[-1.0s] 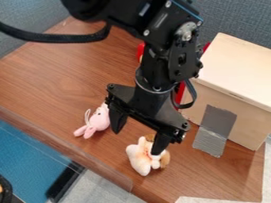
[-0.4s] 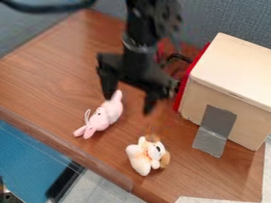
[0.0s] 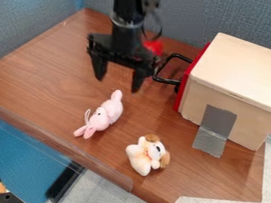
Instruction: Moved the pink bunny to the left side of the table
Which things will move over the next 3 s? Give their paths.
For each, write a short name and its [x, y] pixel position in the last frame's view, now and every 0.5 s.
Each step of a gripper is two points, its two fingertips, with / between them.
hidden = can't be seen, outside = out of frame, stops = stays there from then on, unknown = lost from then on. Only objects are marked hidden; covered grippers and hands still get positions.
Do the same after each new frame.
pink plush bunny: [103, 115] [103, 115] [98, 114] [84, 83] [45, 56] [26, 71] [33, 74]
black robot gripper: [99, 80]/[134, 92] [88, 107]/[119, 120] [87, 115]/[108, 124] [76, 81]/[93, 86] [36, 53]/[53, 57] [18, 68]/[33, 72] [21, 60]/[43, 66]

